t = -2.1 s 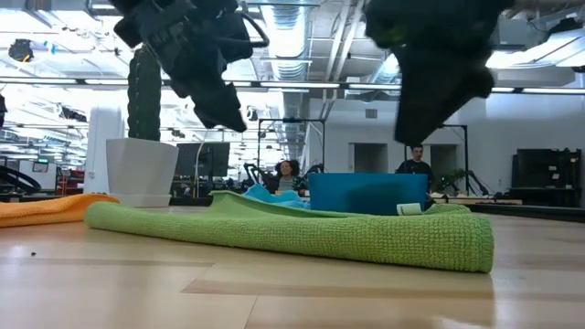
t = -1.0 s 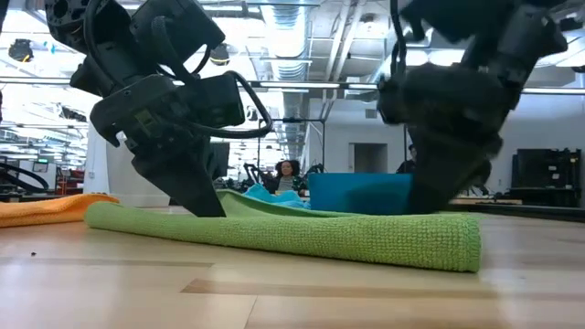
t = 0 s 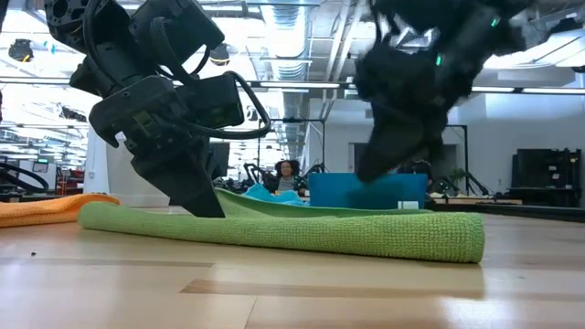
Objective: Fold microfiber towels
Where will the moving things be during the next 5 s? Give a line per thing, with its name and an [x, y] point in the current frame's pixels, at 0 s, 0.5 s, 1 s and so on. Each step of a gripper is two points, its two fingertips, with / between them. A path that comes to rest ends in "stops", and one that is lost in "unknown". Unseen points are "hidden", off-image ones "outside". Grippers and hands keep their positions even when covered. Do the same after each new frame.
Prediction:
green microfiber towel: [300, 228] [295, 227] [290, 227] [283, 227] [286, 228] [295, 228] [307, 229] stops
robot's left gripper: [218, 234]/[218, 234] [219, 234]/[219, 234] [218, 217]/[218, 217] [209, 130]/[209, 130] [132, 230]/[132, 230] [131, 225]/[131, 225] [157, 198]/[157, 198] [161, 179]/[161, 179] [116, 221]/[116, 221] [95, 258]/[95, 258] [105, 249]/[105, 249]
robot's right gripper: [357, 180]/[362, 184] [362, 220]/[365, 221] [347, 169]/[351, 173] [296, 132]/[301, 139] [288, 208]/[292, 212] [339, 252]/[342, 254] [389, 138]/[390, 140] [464, 274]/[466, 275] [456, 267]/[459, 268] [439, 151]/[441, 155] [284, 190]/[286, 191]

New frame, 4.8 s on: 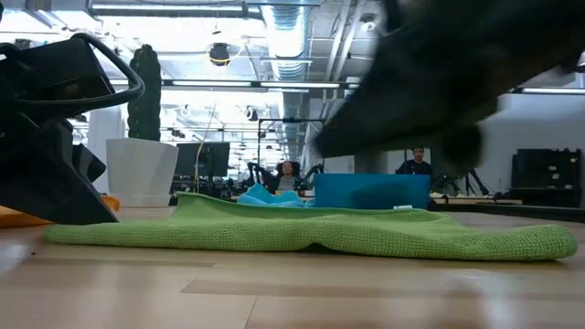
robot's left gripper: [105, 249]/[105, 249] [104, 246]/[104, 246] [124, 145]/[124, 145] [98, 225]/[98, 225] [86, 253]/[86, 253] [88, 251]/[88, 251] [89, 251]/[88, 251] [85, 249]/[85, 249] [154, 115]/[154, 115] [212, 188]/[212, 188] [211, 222]/[211, 222]
robot's right gripper: [315, 151]/[318, 153] [307, 266]/[309, 266] [300, 257]/[303, 257] [300, 256]/[303, 257] [249, 160]/[252, 162] [283, 258]/[284, 258] [455, 200]/[456, 200] [525, 279]/[525, 279] [443, 133]/[444, 134] [418, 186]/[420, 186] [432, 217]/[433, 217]

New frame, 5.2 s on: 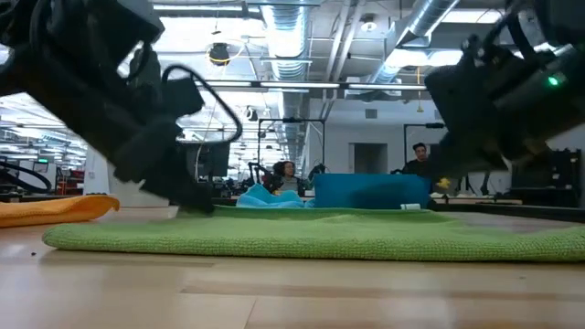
robot's left gripper: [214, 210]/[214, 210] [211, 218]/[211, 218] [205, 206]/[205, 206] [234, 154]/[234, 154] [222, 224]/[222, 224] [223, 128]/[223, 128] [226, 42]/[226, 42] [300, 52]/[300, 52] [318, 65]/[318, 65] [322, 77]/[322, 77] [326, 116]/[326, 116]
robot's right gripper: [416, 176]/[418, 176] [408, 223]/[409, 223] [410, 201]/[412, 201] [355, 176]/[357, 177] [336, 209]/[338, 210] [349, 92]/[350, 94] outside outside [568, 273]/[563, 272] [576, 175]/[561, 178] outside

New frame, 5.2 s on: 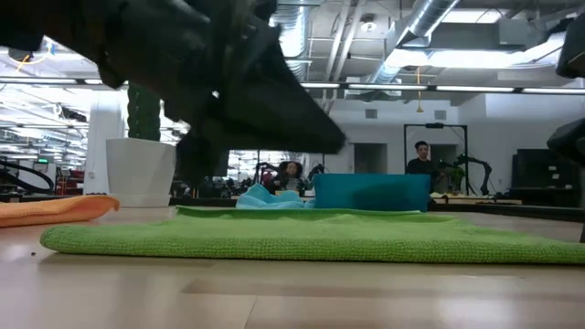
green microfiber towel: [316, 235] [320, 237] [308, 231] [306, 217] [309, 196] [316, 195] [314, 200] [312, 204] [310, 210] [305, 218] [299, 225]
robot's left gripper: [344, 146]/[344, 146] [365, 176]/[365, 176] [363, 179]/[363, 179] [302, 153]/[302, 153] [228, 196]/[228, 196] [212, 241]/[212, 241] [271, 247]/[271, 247] [239, 179]/[239, 179] [222, 238]/[222, 238] [230, 226]/[230, 226] [232, 223]/[232, 223]
robot's right gripper: outside outside [514, 170]/[503, 170] [390, 136]/[385, 137] [324, 95]/[321, 97] [326, 95]/[323, 97] [327, 122]/[325, 123] [298, 167]/[296, 167] [263, 148]/[261, 149] [237, 190]/[236, 190] [222, 218]/[222, 217]

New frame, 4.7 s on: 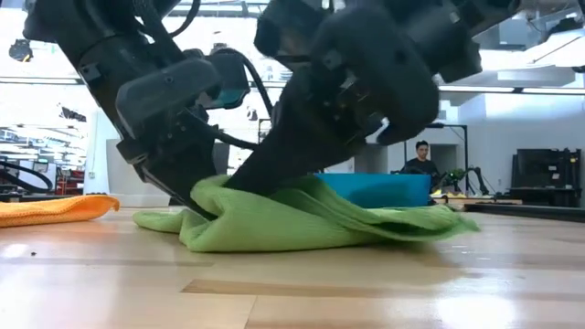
green microfiber towel: [303, 221] [296, 228] [285, 226] [284, 223] stops
robot's left gripper: [228, 225]/[228, 225] [241, 198]/[241, 198] [209, 101]/[209, 101] [196, 126]/[196, 126] [208, 154]/[208, 154] [221, 179]/[221, 179] [225, 183]/[225, 183] [225, 184]/[225, 184] [220, 203]/[220, 203] [214, 246]/[214, 246] [211, 250]/[211, 250]
robot's right gripper: [227, 198]/[227, 198] [220, 242]/[221, 241] [212, 240]/[214, 238] [213, 218]/[219, 218] [212, 175]/[216, 178] [382, 132]/[353, 143] [445, 233]/[399, 216] [419, 233]/[383, 214] [451, 225]/[407, 207] [431, 225]/[392, 207] [418, 222]/[380, 201]

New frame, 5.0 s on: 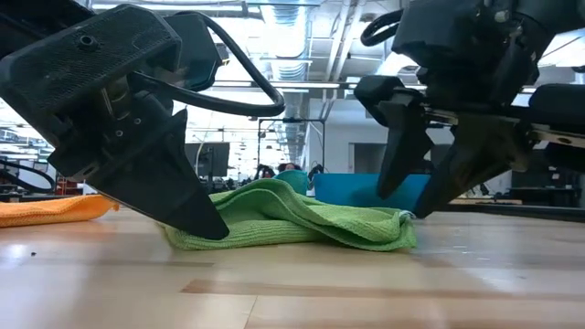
green microfiber towel: [285, 219] [285, 219] [288, 218] [286, 212] [282, 211] [271, 220] [265, 224] [260, 226] [242, 230] [224, 234] [214, 237]
robot's left gripper: [211, 250]/[211, 250] [209, 252]/[209, 252] [208, 254]/[208, 254] [204, 259]/[204, 259] [171, 270]/[171, 270] [171, 269]/[171, 269] [217, 89]/[217, 89] [163, 189]/[163, 189] [103, 258]/[103, 258] [48, 275]/[48, 275] [26, 282]/[26, 282]
robot's right gripper: [418, 222]/[380, 201] [425, 239]/[386, 216] [407, 234]/[394, 224] [398, 207]/[394, 206] [381, 201]/[378, 203] [378, 199]/[367, 205] [337, 96]/[329, 114] [291, 165]/[289, 173] [287, 183]/[287, 190] [277, 180]/[279, 182] [294, 190]/[296, 190]

